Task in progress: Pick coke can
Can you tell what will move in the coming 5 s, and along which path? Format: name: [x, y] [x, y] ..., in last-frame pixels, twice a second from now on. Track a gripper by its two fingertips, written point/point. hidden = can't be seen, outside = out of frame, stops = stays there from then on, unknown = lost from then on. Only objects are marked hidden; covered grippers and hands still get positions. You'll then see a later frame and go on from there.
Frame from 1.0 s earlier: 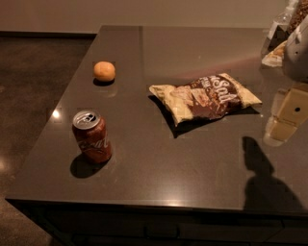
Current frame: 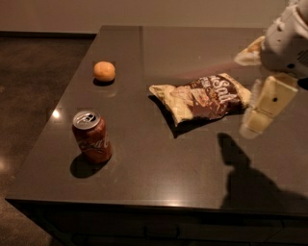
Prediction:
red coke can: [92, 136] [92, 136] [92, 136] [92, 136] [92, 136] [92, 136] [92, 136] [92, 136] [92, 136] [96, 130] [105, 116]
robot gripper with beige fingers: [246, 134]/[236, 60] [204, 145]/[198, 64] [165, 162]/[163, 76] [134, 171]/[138, 88] [113, 172]/[125, 94] [97, 172]/[115, 98] [86, 167]/[106, 99] [80, 160]/[98, 105] [81, 148]/[93, 120] [85, 139]/[97, 111] [96, 123]/[107, 96]

